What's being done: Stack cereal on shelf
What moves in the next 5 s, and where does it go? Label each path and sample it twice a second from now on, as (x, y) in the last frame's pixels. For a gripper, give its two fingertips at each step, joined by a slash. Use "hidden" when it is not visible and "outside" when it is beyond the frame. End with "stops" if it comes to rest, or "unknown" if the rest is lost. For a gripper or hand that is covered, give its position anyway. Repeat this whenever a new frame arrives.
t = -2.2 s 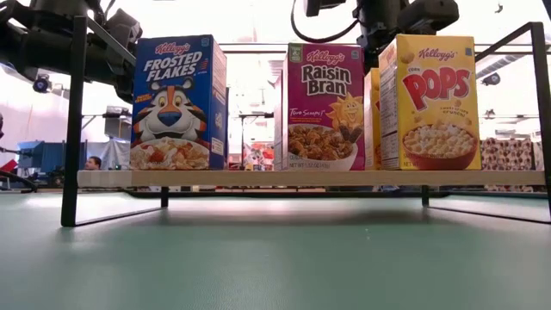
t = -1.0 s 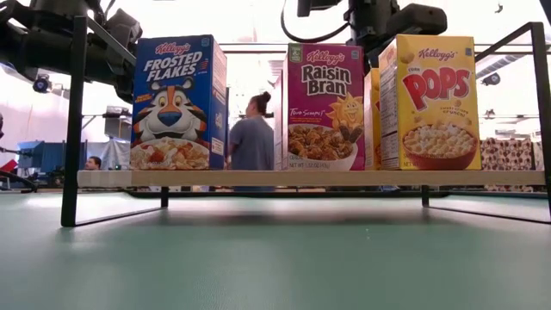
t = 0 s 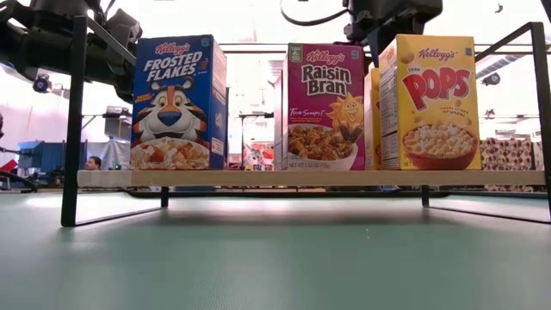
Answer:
right gripper: (348, 93)/(383, 86) (345, 87)/(380, 80) (337, 72)/(367, 74) (305, 38)/(328, 44) (295, 34)/(319, 40) (302, 47)/(332, 56) (336, 64)/(365, 75) (374, 81)/(398, 88) (398, 90)/(416, 95) (406, 95)/(424, 100) (413, 95)/(429, 100)

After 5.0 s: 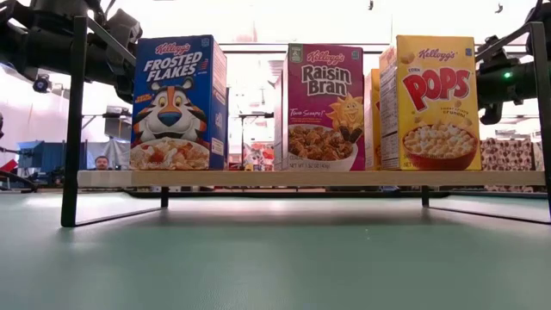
left gripper: (179, 112)/(188, 105) (179, 112)/(188, 105) (174, 100)/(183, 96) (169, 88)/(178, 88) (164, 76)/(174, 79) stops

